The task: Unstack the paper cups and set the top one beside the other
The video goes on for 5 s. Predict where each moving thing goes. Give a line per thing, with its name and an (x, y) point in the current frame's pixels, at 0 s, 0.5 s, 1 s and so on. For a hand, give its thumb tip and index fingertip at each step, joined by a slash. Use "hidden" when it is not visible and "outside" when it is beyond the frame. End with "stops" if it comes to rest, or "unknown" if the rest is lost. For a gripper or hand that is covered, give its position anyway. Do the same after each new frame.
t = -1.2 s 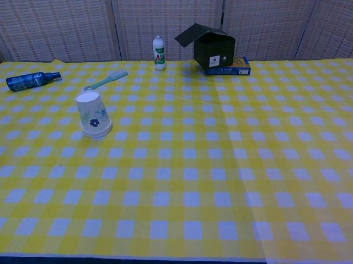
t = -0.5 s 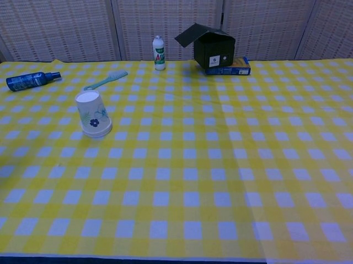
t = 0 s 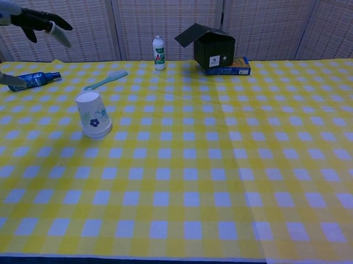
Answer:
paper cup with blue flowers: (93, 112) (93, 112) (93, 112) (93, 112) (93, 112) (92, 111) (89, 99) (85, 78) (62, 65) (47, 90) (47, 110)
five-fingered robot hand: (26, 85)/(71, 47) (63, 100)/(103, 75) (71, 107)/(106, 86) (73, 106)/(102, 90) (74, 107)/(99, 93) (76, 104)/(96, 92) (73, 92)/(94, 79) (67, 72)/(89, 58) (44, 58)/(66, 43) (29, 84)/(48, 69) (30, 105)/(48, 90)

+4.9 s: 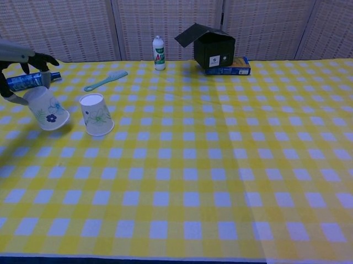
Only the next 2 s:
paper cup with blue flowers: (46, 108) (52, 115) stops
five-fingered robot hand: (28, 104)/(46, 89) (37, 110)/(55, 96) (30, 94)/(64, 60) (0, 63)/(36, 22) outside

